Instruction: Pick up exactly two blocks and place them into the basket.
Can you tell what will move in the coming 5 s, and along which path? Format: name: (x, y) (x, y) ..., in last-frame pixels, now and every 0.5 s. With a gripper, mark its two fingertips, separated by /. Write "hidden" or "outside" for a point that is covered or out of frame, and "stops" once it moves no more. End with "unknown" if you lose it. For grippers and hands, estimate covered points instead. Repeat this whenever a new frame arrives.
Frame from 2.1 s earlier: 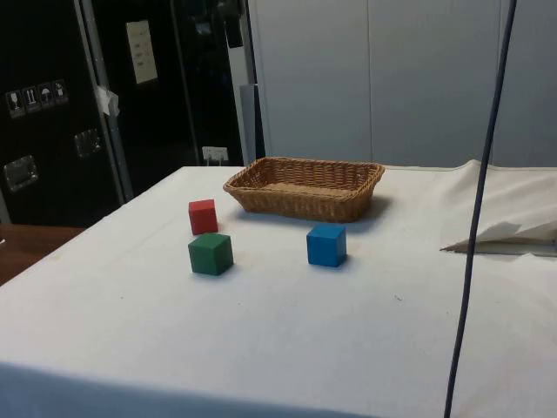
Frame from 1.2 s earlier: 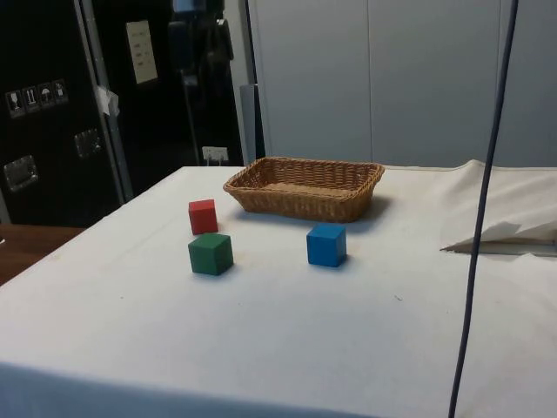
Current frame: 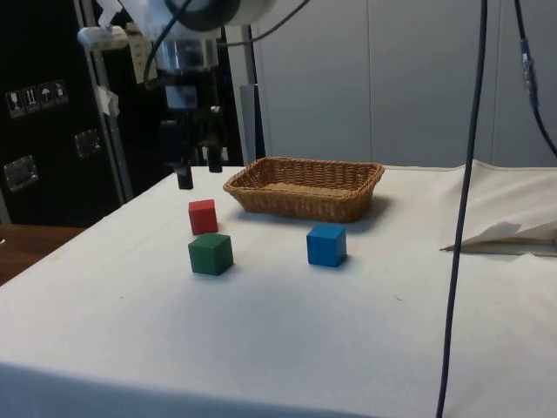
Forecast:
green block: (211, 254) (211, 254) (211, 254) (211, 254) (211, 254) (208, 253) (205, 235) (215, 210) (226, 188) (240, 177) (253, 169)
robot gripper: (186, 186)/(216, 170) (184, 217)/(215, 199) (187, 234)/(217, 213) (189, 251)/(220, 228) (191, 263)/(221, 239) (199, 259)/(214, 242) (195, 241)/(211, 226) (206, 217)/(222, 202) (218, 194)/(233, 181) (234, 183)/(247, 171) (247, 174)/(259, 163)

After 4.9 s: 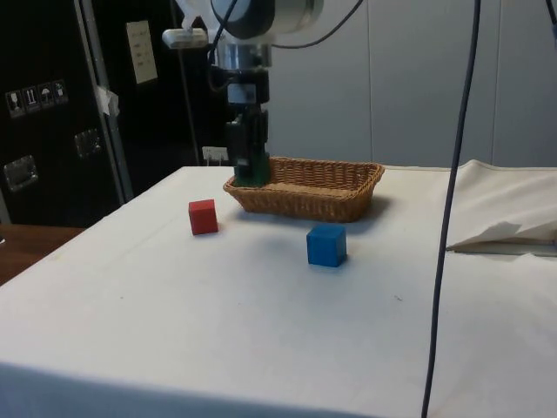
green block: (252, 170) (261, 168) (270, 167) (277, 168) (279, 174) (283, 182) stops
robot gripper: (245, 174)/(258, 163) (256, 172)/(266, 161) (266, 170)/(274, 160) (273, 172)/(280, 161) (276, 178)/(283, 167) (274, 179)/(285, 167) (279, 165)/(291, 151) (289, 149)/(300, 138) (301, 149)/(312, 140) (312, 158)/(323, 150) (316, 176)/(326, 165)

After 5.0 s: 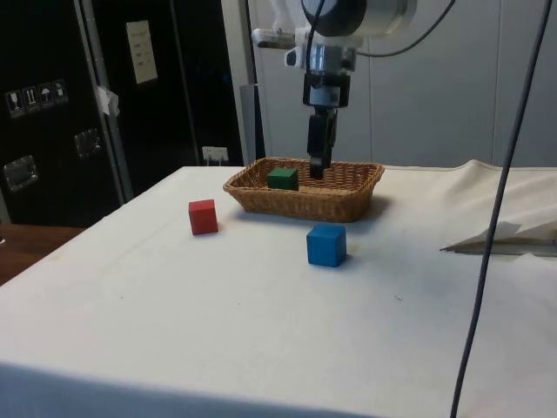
blue block: (326, 245) (326, 245) (326, 245) (326, 245) (326, 245) (326, 245) (326, 245) (326, 245) (326, 245) (325, 242) (317, 208)
robot gripper: (316, 176)/(326, 165) (311, 185)/(320, 173) (308, 193)/(317, 179) (313, 200)/(323, 184) (316, 208)/(328, 191) (314, 218)/(330, 200) (313, 232)/(330, 212) (314, 242)/(330, 223) (318, 250)/(329, 233) (316, 247)/(327, 230) (309, 214)/(319, 199)

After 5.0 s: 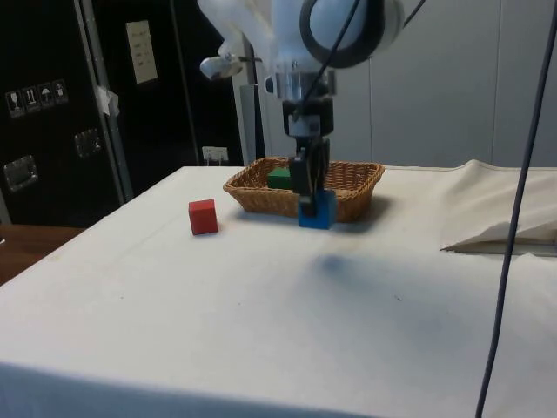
blue block: (317, 208) (317, 193) (317, 179) (318, 164) (326, 165) (333, 179) (334, 187) stops
robot gripper: (309, 214)/(319, 199) (310, 199)/(320, 184) (311, 183)/(320, 170) (312, 168)/(320, 156) (321, 169)/(328, 157) (327, 184)/(334, 170) (326, 189)/(335, 172) (322, 181)/(331, 164) (312, 157)/(323, 143) (299, 150)/(311, 136) (285, 152)/(298, 138)

